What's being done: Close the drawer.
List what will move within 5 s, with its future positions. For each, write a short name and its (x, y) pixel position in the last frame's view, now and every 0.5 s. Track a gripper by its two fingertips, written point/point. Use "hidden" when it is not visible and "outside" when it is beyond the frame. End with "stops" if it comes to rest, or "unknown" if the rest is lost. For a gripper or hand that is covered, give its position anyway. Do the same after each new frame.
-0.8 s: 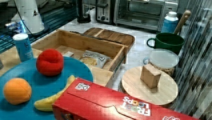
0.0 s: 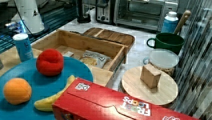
wooden drawer with black handle: (82, 55) (82, 55) (82, 55) (82, 55) (82, 55) (81, 56) (76, 61) (71, 66) (64, 73) (58, 79) (55, 83)
black robot gripper: outside outside (106, 16)/(107, 15) (105, 21)/(106, 20) (104, 30)/(105, 29) (102, 38)/(103, 37) (96, 42)/(97, 41) (90, 47)/(91, 46) (84, 52)/(85, 51) (81, 58)/(82, 57) (81, 63)/(82, 62)

